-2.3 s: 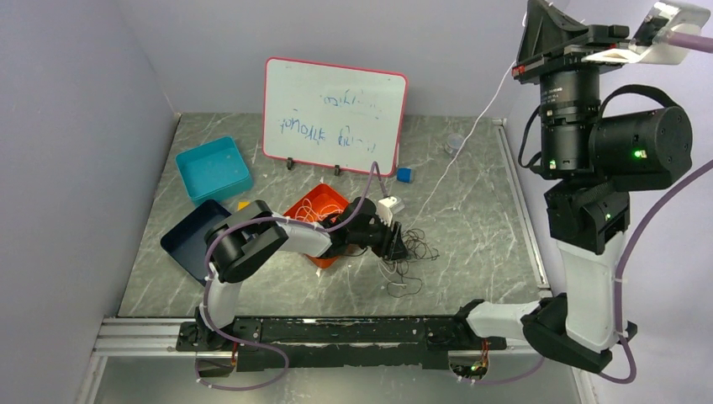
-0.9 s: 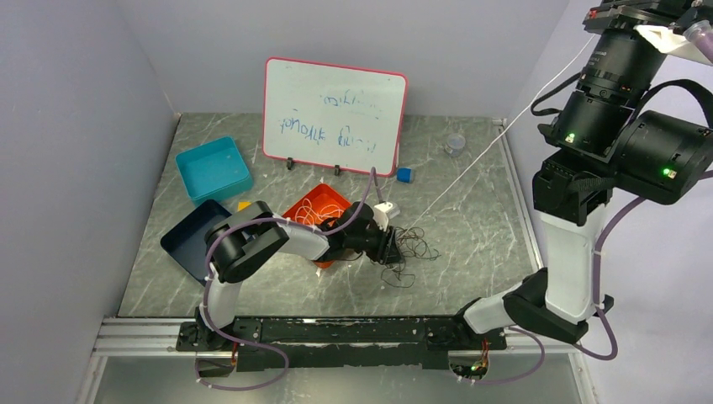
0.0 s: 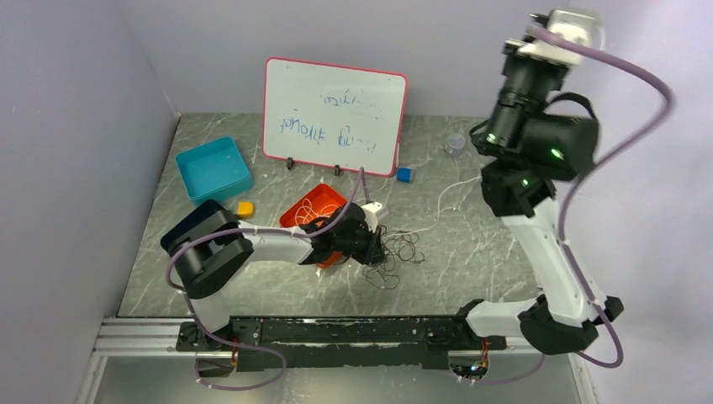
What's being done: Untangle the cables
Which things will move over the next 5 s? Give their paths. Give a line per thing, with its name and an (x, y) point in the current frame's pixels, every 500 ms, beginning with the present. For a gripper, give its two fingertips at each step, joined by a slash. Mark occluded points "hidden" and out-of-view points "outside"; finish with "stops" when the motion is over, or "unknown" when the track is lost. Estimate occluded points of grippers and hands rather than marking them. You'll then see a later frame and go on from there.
white cable: (458, 189) (460, 193) (456, 202) (455, 205) (455, 205) (455, 205) (455, 205) (449, 194) (455, 178) (476, 166) (491, 141)
robot's right gripper: (556, 10)/(556, 10) (540, 91)/(540, 91) (495, 147)/(511, 157) (450, 154)/(470, 163) (419, 225)/(438, 233) (412, 232)/(427, 239) (413, 230)/(418, 232) (426, 184)/(426, 184) (468, 137)/(468, 137) (505, 110)/(505, 110) (539, 74)/(539, 74)

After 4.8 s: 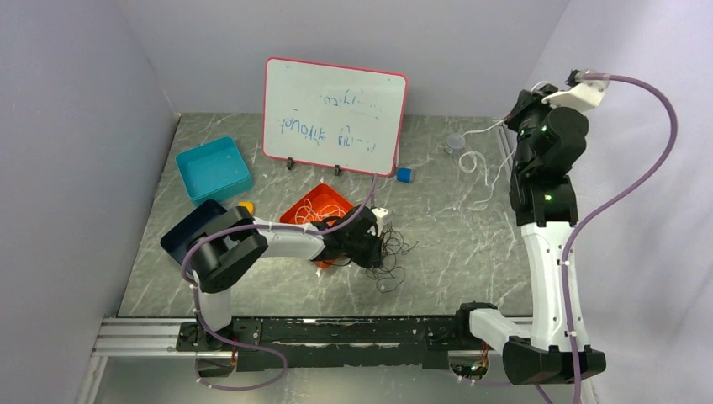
white cable: (488, 160) (492, 135) (484, 150) (476, 141) (444, 126) (363, 127) (323, 155) (324, 193) (326, 203) (325, 214) (322, 218)
robot's left gripper: (381, 266)/(382, 266) (384, 265)/(385, 265) (385, 246)/(400, 258) (368, 234)/(386, 248) (333, 203)/(353, 213) (290, 210)/(311, 213) (271, 219)/(294, 218) stops
robot's right gripper: (525, 92)/(525, 92) (533, 72)/(533, 72) (517, 85)/(517, 85) (508, 79)/(508, 79) (465, 39)/(465, 39) (369, 61)/(369, 61) (328, 79)/(328, 79) (311, 144)/(311, 144) (318, 154)/(318, 154) (317, 180)/(317, 180) (311, 210)/(311, 210)

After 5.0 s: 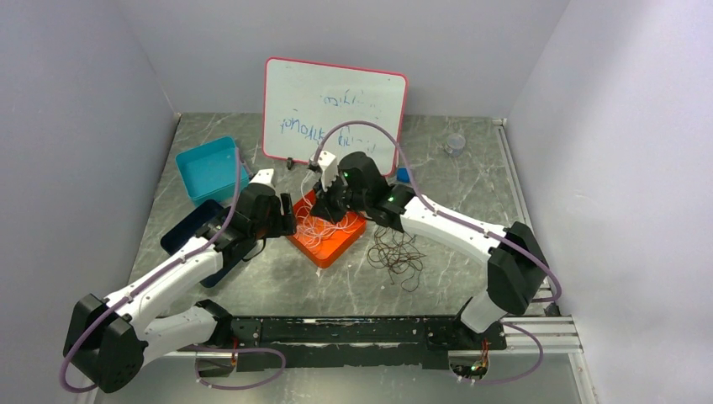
robot's right gripper: (311, 213)/(311, 213) (311, 232)/(311, 232) (326, 226)/(326, 226) (327, 213)/(327, 213) (321, 212)/(330, 206) (363, 183)/(379, 182) (369, 189)/(387, 197) (366, 190)/(380, 204) (362, 195)/(369, 202) (361, 185)/(361, 185) (337, 189)/(337, 189)

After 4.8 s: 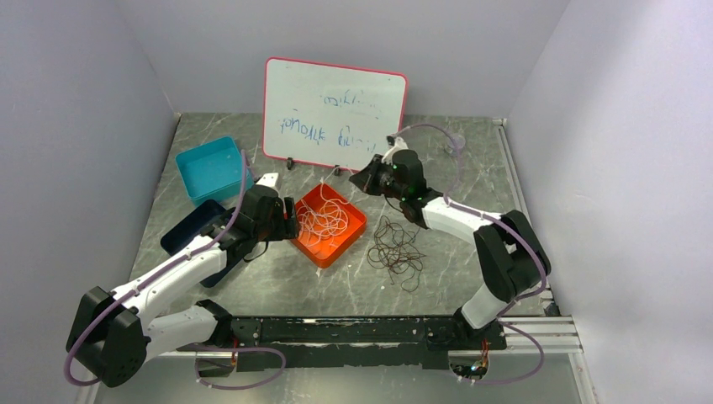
robot's right gripper: (351, 179)/(351, 179) (332, 209)/(332, 209) (323, 214)/(323, 214) (329, 220)/(330, 220) (329, 205)/(341, 202) (332, 204)/(344, 201) (336, 202)/(344, 200) (347, 213)/(357, 211) (350, 212)/(355, 211) (346, 216)/(346, 216) (344, 219)/(346, 218)

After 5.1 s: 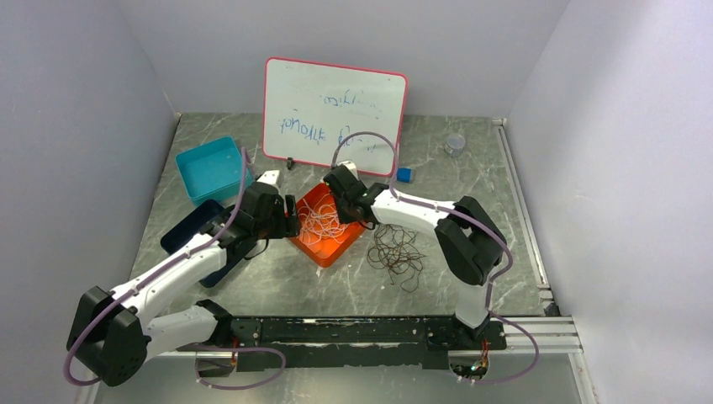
white cable: (323, 222) (323, 222) (322, 224) (322, 224) (322, 225) (324, 223) (339, 209) (357, 206) stops
orange tray: (322, 225) (322, 225) (322, 225) (322, 225) (322, 225) (324, 224) (340, 211) (360, 208) stops
dark blue tray: (208, 243) (208, 243) (208, 243) (208, 243) (208, 243) (208, 243) (208, 243) (208, 243) (208, 243) (227, 242) (262, 238)
robot's left gripper: (279, 224)/(300, 224) (279, 214)/(301, 212) (269, 214)/(291, 211) (269, 218)/(290, 216) (271, 222)/(293, 219) (273, 222)/(295, 220) (274, 223)/(296, 221) (266, 217)/(294, 213) (235, 225)/(266, 216) (261, 232)/(290, 225) (318, 222)/(342, 222)
robot's right gripper: (343, 216)/(349, 215) (327, 201)/(336, 198) (303, 203)/(309, 200) (307, 203)/(307, 203) (317, 207)/(320, 205) (321, 207)/(336, 201) (343, 195)/(362, 191) (366, 198)/(386, 196) (350, 185)/(369, 180) (363, 194)/(383, 189) (368, 193)/(388, 190)

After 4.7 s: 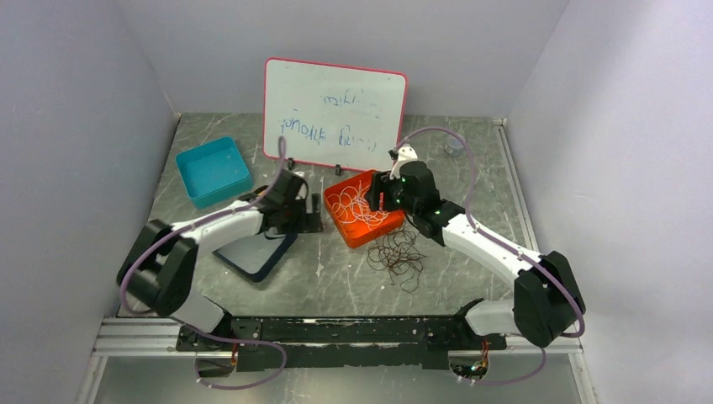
tangle of dark cables: (396, 257) (396, 257) (396, 257) (396, 257) (396, 257) (396, 257) (396, 258) (394, 254) (392, 249) (390, 244) (394, 237)
dark blue tray: (254, 240) (270, 236) (283, 232) (283, 232) (283, 231) (285, 226) stops
robot's left gripper: (297, 231)/(323, 230) (325, 212)/(343, 213) (305, 196)/(321, 195) (298, 209)/(310, 208) (311, 217)/(323, 216) (302, 199)/(316, 196) (290, 208)/(304, 206) (290, 210)/(310, 208) (336, 203)/(355, 208) (367, 200)/(384, 209) (396, 212)/(410, 222)
robot's right gripper: (366, 195)/(386, 191) (369, 193)/(389, 190) (369, 193)/(389, 190) (370, 194)/(390, 191) (375, 197)/(396, 195) (388, 214)/(409, 215) (391, 231)/(401, 230) (392, 224)/(392, 224) (396, 195)/(396, 195) (398, 192)/(398, 192) (404, 195)/(404, 195)

